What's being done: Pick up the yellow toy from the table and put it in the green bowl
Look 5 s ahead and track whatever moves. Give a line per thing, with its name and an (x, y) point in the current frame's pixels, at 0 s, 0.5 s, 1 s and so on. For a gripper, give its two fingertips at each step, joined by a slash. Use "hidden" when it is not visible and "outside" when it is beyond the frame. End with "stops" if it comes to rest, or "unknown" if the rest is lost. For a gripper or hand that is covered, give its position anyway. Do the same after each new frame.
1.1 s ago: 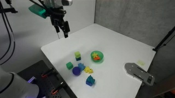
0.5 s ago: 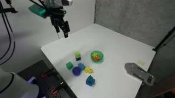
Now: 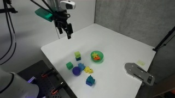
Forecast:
yellow animal toy: (89, 70) (89, 70) (89, 70) (89, 70) (89, 70) (89, 70) (89, 70) (89, 71) (88, 71) (88, 69) (87, 65)
gripper: (69, 39)/(62, 34) (77, 43)/(70, 39) (84, 50)/(78, 45) (85, 57)/(80, 51) (85, 64)/(83, 57) (86, 65)/(83, 58) (89, 66)/(87, 60) (89, 69)/(87, 62) (89, 72)/(89, 65) (88, 72)/(89, 66) (88, 70)/(88, 67)

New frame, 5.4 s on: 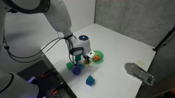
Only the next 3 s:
yellow animal toy: (87, 62) (90, 53) (96, 47) (100, 54) stops
gripper: (88, 64)/(88, 61) (90, 55)/(90, 52) (97, 48)/(97, 45) (99, 49)/(98, 43) (96, 49)/(94, 42) (92, 50)/(90, 44) (87, 51)/(84, 44)

